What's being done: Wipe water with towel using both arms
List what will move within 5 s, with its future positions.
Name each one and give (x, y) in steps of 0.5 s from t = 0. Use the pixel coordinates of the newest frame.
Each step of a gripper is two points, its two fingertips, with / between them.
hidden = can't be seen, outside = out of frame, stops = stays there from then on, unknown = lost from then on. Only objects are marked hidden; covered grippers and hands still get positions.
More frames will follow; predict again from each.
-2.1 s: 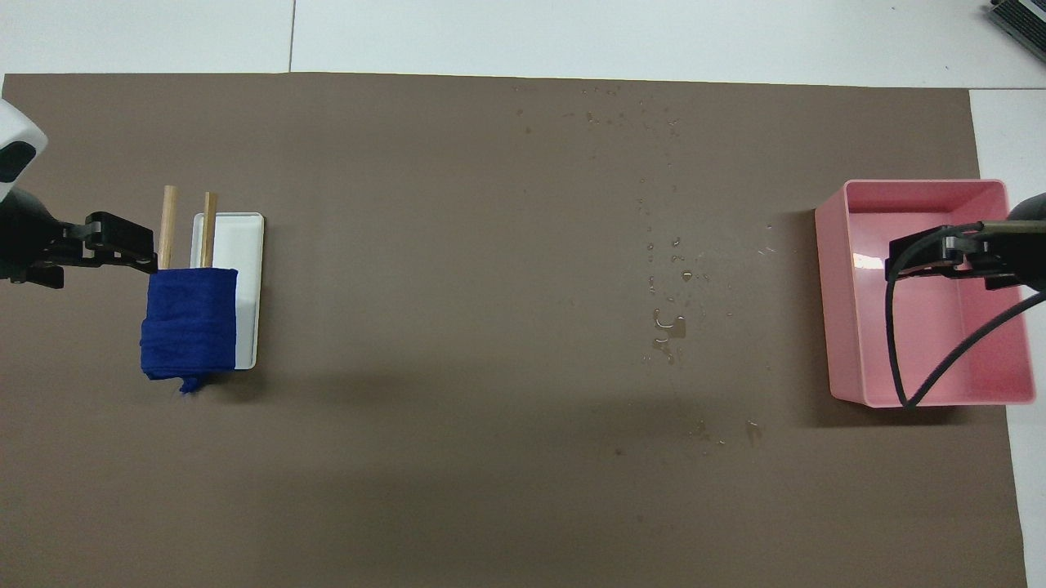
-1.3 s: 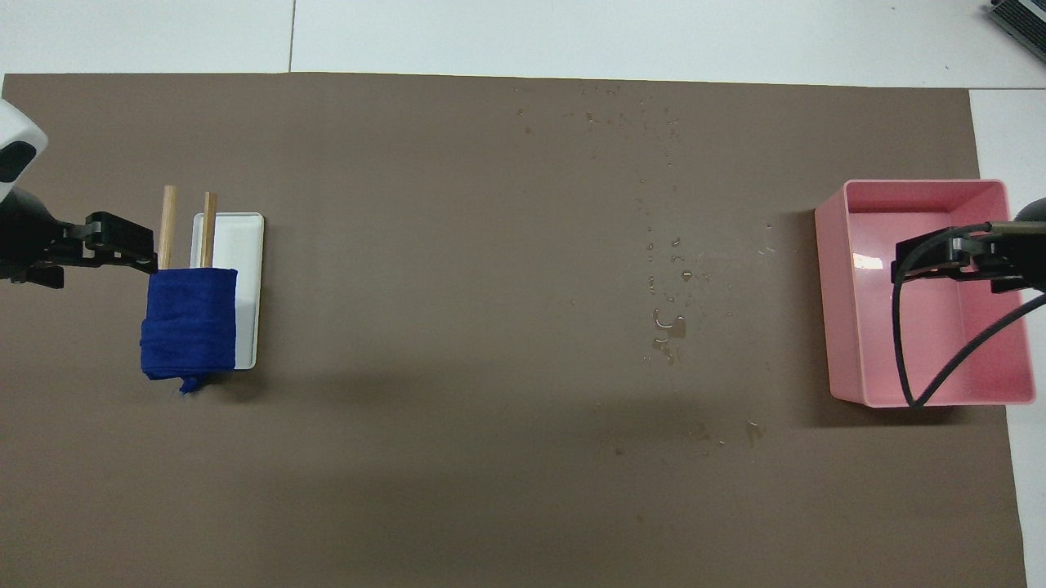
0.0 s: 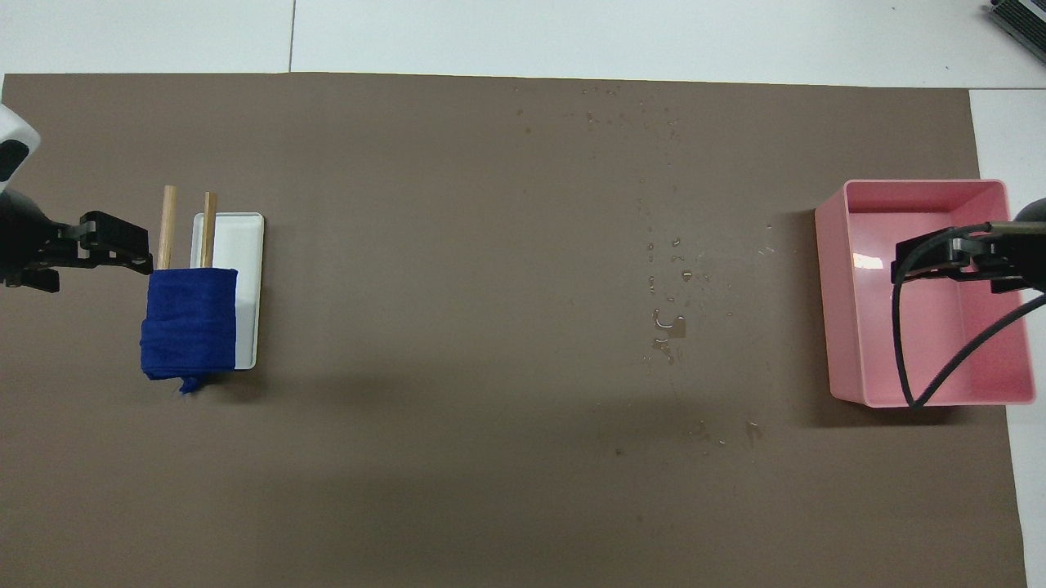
robot's left gripper: (140, 259)/(49, 276) (116, 247)/(38, 290) (101, 282)/(43, 344) (118, 289)/(66, 349) (120, 316)/(43, 338) (152, 324)/(78, 338) (168, 328)/(101, 341) (174, 335)/(133, 343) (166, 338)/(146, 342) (167, 337)/(148, 340) (179, 331)/(138, 338)

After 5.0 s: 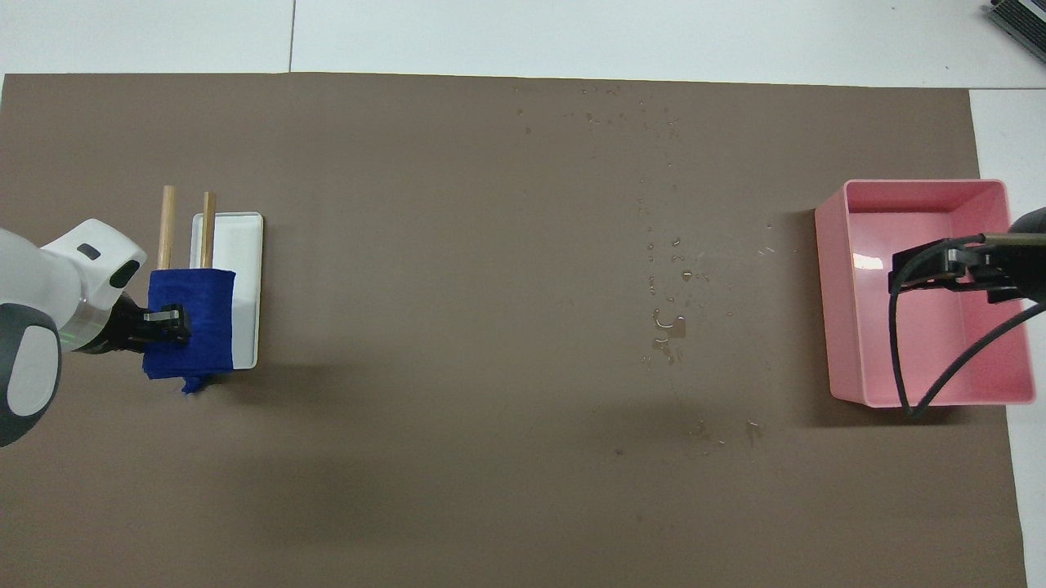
blue towel: (190, 325) (193, 325) (191, 325) (190, 326) (186, 327) (168, 323) (160, 318) (247, 304) (322, 315) (372, 290) (404, 295)
robot's left gripper: (179, 331)/(137, 339) (169, 332)/(144, 337) (158, 334)/(151, 335) (156, 336)/(154, 336) (137, 332)/(134, 333) (112, 319)/(109, 320) (125, 304)/(123, 306) (196, 298)/(194, 301) (297, 294)/(296, 297) (335, 263)/(336, 267) (385, 245)/(386, 249)
robot's right gripper: (989, 292)/(896, 284) (990, 293)/(896, 284) (991, 293)/(897, 284) (991, 293)/(898, 284) (976, 293)/(882, 287) (923, 298)/(834, 278) (856, 294)/(782, 248) (744, 277)/(705, 194) (618, 270)/(604, 177) (525, 284)/(519, 203) (460, 287)/(459, 206)

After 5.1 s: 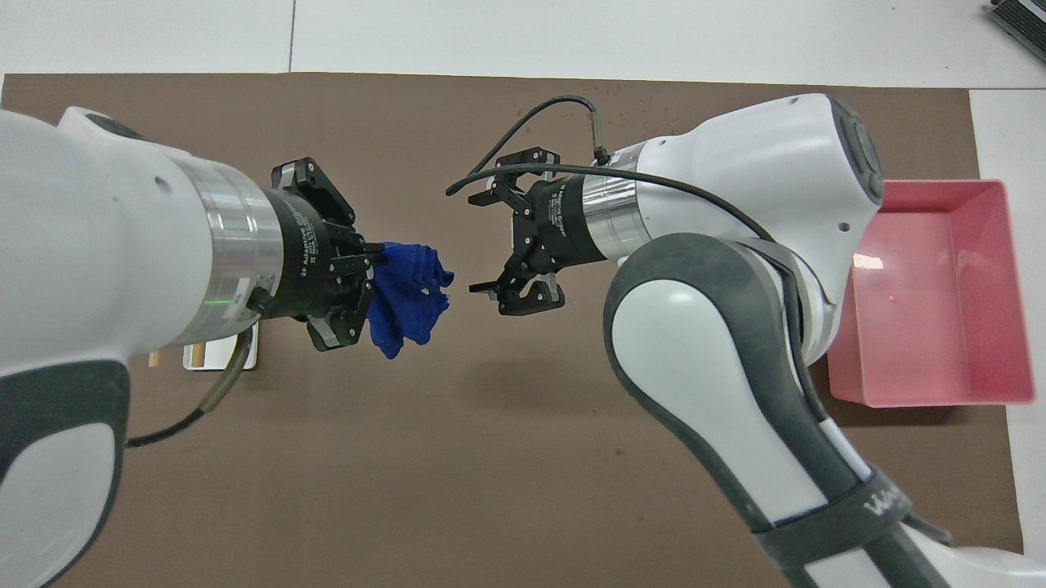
blue towel: (407, 296) (435, 266) (438, 260) (459, 238) (606, 184) (671, 176) (657, 172) (643, 218) (657, 269) (670, 306) (702, 373)
robot's left gripper: (391, 244)/(392, 248) (412, 237)/(413, 240) (413, 237)/(414, 240) (366, 190)/(386, 267) (263, 217)/(249, 319) (132, 221)/(76, 307) (119, 229)/(60, 312) (88, 248)/outside (57, 265)/outside (70, 268)/outside (81, 276)/outside
robot's right gripper: (448, 290)/(449, 209) (420, 295)/(420, 232) (437, 265)/(436, 247) (481, 237)/(480, 221) (619, 166)/(616, 152) (671, 151)/(665, 141) (656, 147)/(651, 138) (645, 215)/(638, 208) (661, 278)/(654, 271) (685, 350)/(677, 343) (707, 400)/(698, 393)

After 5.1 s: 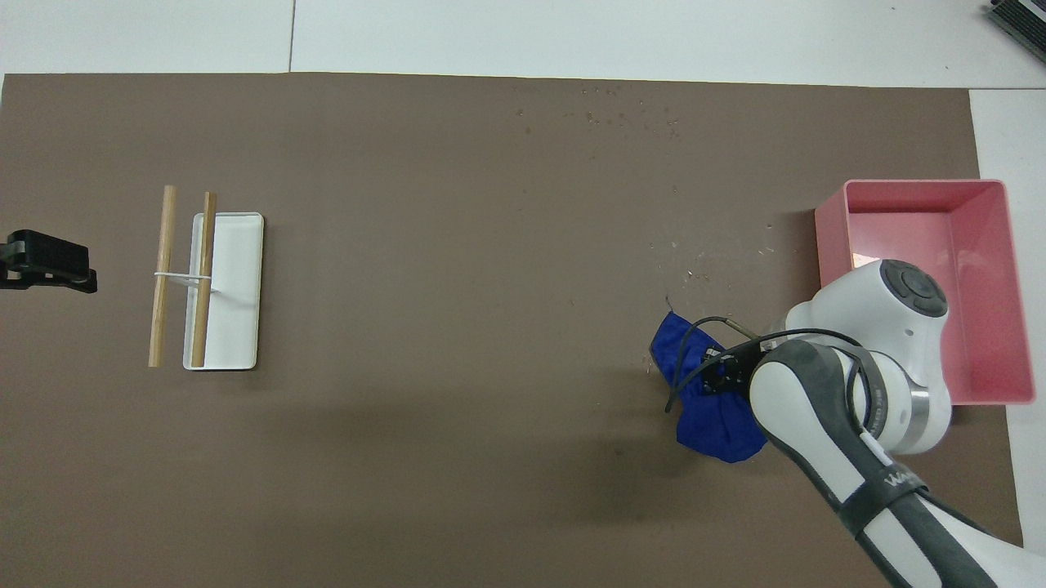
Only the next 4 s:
blue towel: (711, 390) (769, 389) (917, 333) (985, 343) (944, 348) (909, 356) stops
robot's left gripper: (81, 277)/outside (83, 280)/outside (95, 281)/outside (100, 281)/(2, 289) (101, 282)/(4, 290) (103, 283)/(5, 291) (97, 283)/outside (100, 283)/(2, 292) (110, 284)/(12, 291)
robot's right gripper: (712, 402)/(703, 395) (766, 375)/(755, 368) (922, 313)/(909, 306) (989, 327)/(976, 325) (941, 336)/(929, 333) (963, 339)/(911, 326) (978, 302)/(900, 287) (978, 278)/(884, 262) (985, 277)/(892, 261)

